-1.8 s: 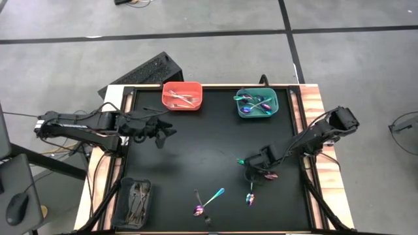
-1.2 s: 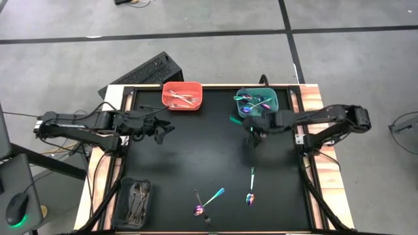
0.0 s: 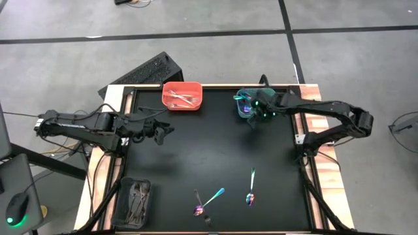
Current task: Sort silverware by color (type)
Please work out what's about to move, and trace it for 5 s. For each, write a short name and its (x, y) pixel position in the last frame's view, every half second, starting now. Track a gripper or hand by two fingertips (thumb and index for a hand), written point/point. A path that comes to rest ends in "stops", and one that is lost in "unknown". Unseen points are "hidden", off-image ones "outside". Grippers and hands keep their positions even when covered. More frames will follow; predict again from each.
iridescent spoon: (251, 188) (251, 188) (251, 188) hidden hidden hidden (253, 101) stops
robot's left gripper: (170, 125)/(174, 128) (176, 138)/(179, 143) (180, 151)/(182, 158) (179, 152)/(181, 160) (182, 146)/(185, 153) (188, 136)/(191, 142) (187, 128)/(191, 133) (187, 128)/(191, 133) (185, 139)/(188, 145) (186, 169)/(182, 175) (197, 196)/(191, 201)
robot's right gripper: (251, 118)/(256, 114) (253, 157)/(260, 155) (249, 190)/(256, 189) (246, 192)/(251, 191) (232, 170)/(232, 170) (240, 128)/(240, 128) (258, 99)/(258, 99) (257, 101)/(260, 94) (237, 135)/(240, 130) (231, 156)/(234, 153) (232, 165)/(235, 163)

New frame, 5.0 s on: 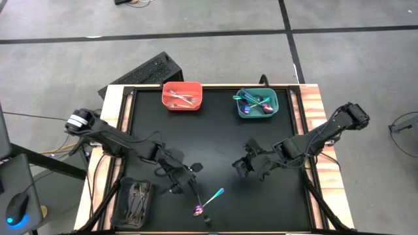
iridescent spoon: (208, 202) (208, 202) (209, 204) (210, 198) (211, 190) stops
black utensil: (202, 208) (202, 208) (205, 208) (201, 196) (196, 182) (159, 181) (134, 188) (134, 194) (134, 199) stops
robot's left gripper: (197, 196)/(191, 201) (200, 201)/(195, 205) (203, 204)/(198, 208) (204, 204)/(203, 205) (198, 185)/(198, 185) (165, 169)/(165, 169) (132, 186)/(132, 186) (129, 190)/(129, 190) (133, 199)/(137, 201) (156, 176)/(160, 181) (165, 165)/(168, 170)
robot's right gripper: (232, 165)/(235, 163) (232, 164)/(235, 162) (233, 165)/(236, 163) (233, 166)/(236, 163) (231, 158)/(234, 155) (226, 124)/(229, 122) (225, 108)/(229, 106) (226, 105)/(229, 103) (226, 106)/(229, 104) (217, 138)/(217, 134) (216, 170)/(215, 163)

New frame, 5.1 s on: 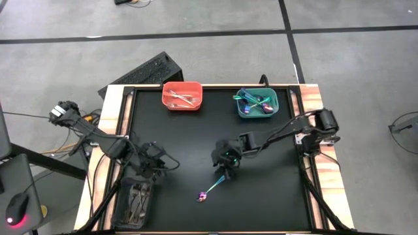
iridescent spoon: (211, 189) (211, 189) (210, 186) (211, 186) (211, 185) (211, 185) (210, 183) (200, 174) (201, 140) (221, 108) (253, 104)
robot's left gripper: (165, 164)/(168, 169) (167, 162)/(169, 167) (168, 160)/(171, 165) (167, 164)/(169, 169) (169, 159)/(172, 164) (170, 158)/(172, 163) (170, 158)/(172, 163) (170, 157)/(173, 162) (173, 129)/(176, 135) (161, 111)/(166, 116) (160, 104)/(165, 108)
robot's right gripper: (216, 174)/(214, 167) (213, 196)/(210, 189) (210, 193)/(209, 186) (210, 189)/(208, 182) (210, 187)/(208, 182) (210, 187)/(208, 182) (210, 188)/(209, 183) (201, 177)/(201, 177) (192, 140)/(192, 140) (217, 102)/(217, 102) (245, 102)/(245, 102)

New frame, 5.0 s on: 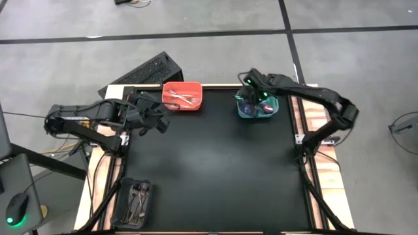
robot's left gripper: (160, 104)/(165, 108) (169, 96)/(174, 101) (168, 93)/(173, 97) (176, 100)/(179, 104) (155, 106)/(155, 107) (166, 125)/(166, 125) (154, 125)/(154, 125) (155, 128)/(155, 128) (158, 133)/(158, 133) (162, 138)/(162, 138) (163, 141)/(163, 141)
robot's right gripper: (245, 102)/(245, 102) (254, 104)/(255, 102) (247, 98)/(248, 95) (246, 112)/(246, 111) (269, 122)/(269, 122) (273, 128)/(273, 128) (271, 132)/(271, 132) (271, 129)/(271, 128) (265, 132)/(265, 132) stops

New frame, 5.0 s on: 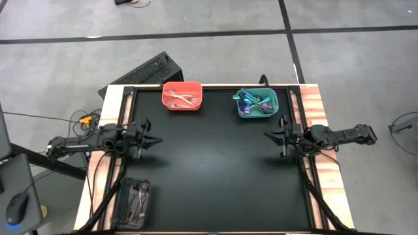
human hand: outside outside outside outside outside outside outside (3, 222)/(20, 205) (2, 221)/(16, 203) (1, 219)/(12, 199) (1, 218)/(13, 197)

